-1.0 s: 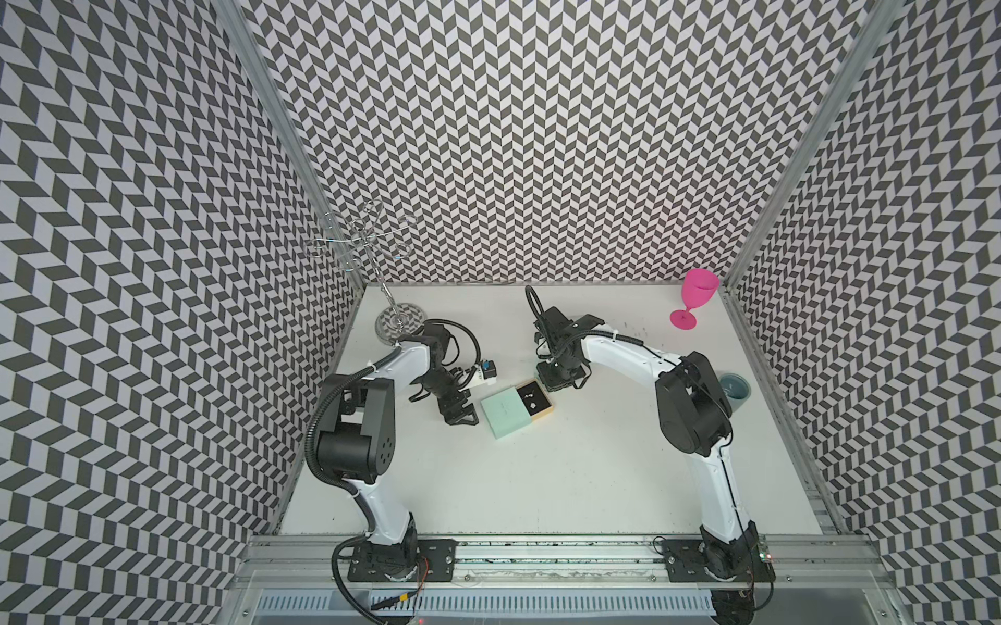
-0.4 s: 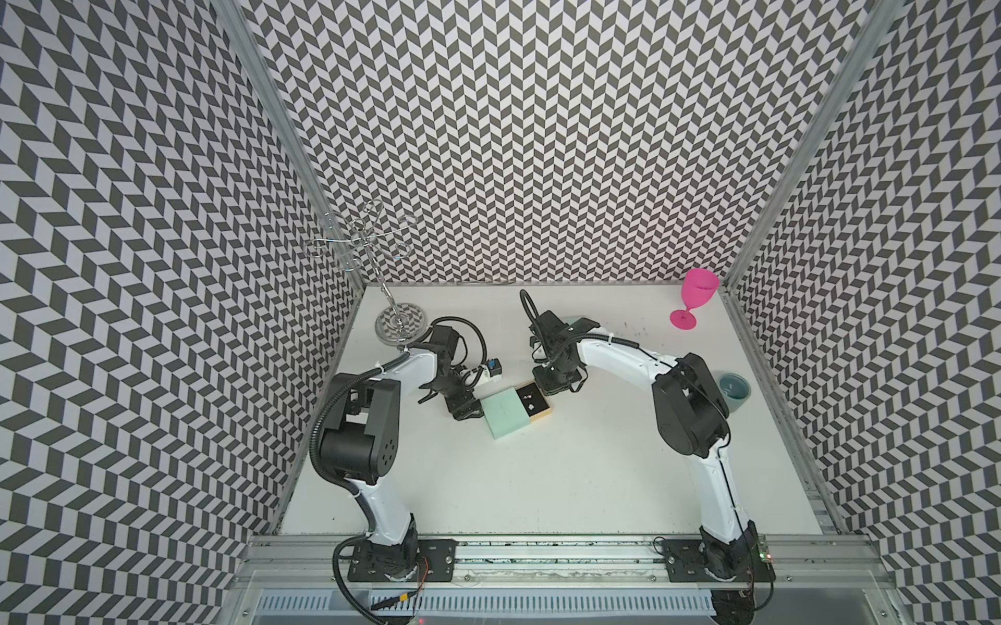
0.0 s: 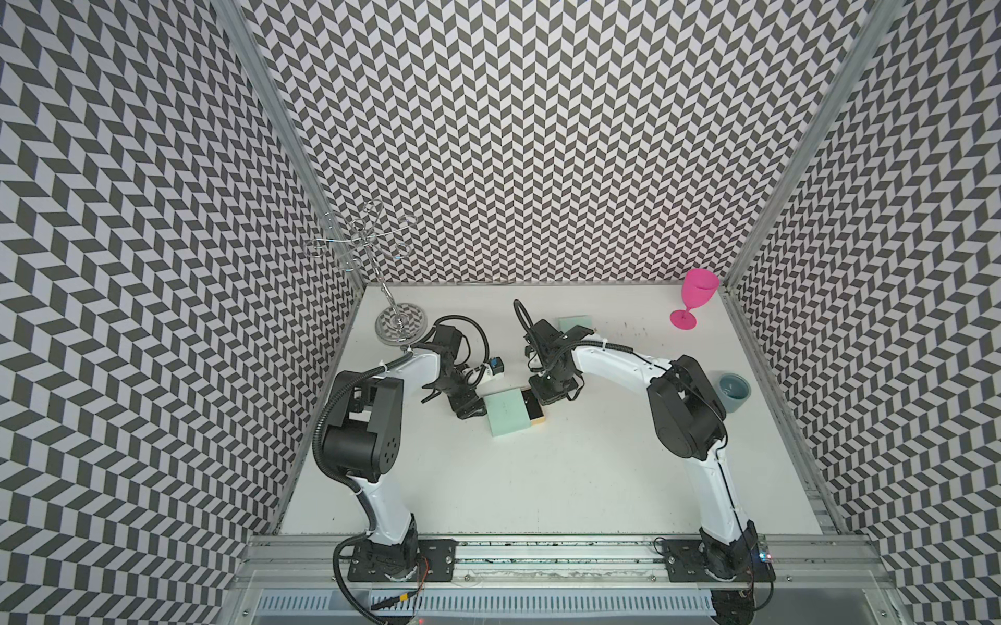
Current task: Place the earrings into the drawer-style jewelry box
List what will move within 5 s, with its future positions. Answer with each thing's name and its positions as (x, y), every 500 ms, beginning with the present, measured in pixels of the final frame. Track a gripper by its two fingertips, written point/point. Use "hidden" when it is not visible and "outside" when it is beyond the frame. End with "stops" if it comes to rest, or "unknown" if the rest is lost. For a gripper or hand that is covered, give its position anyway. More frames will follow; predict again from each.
left gripper: (486, 413)/(486, 409) (491, 408)/(491, 405) (477, 380)/(479, 375) (456, 388)/(462, 363) (441, 395)/(448, 358) (440, 401)/(443, 362) (443, 400)/(443, 361) stops
right gripper: (541, 402)/(544, 403) (530, 414)/(533, 416) (547, 387)/(552, 391) (579, 348)/(591, 366) (616, 338)/(627, 368) (651, 356)/(653, 389) stops

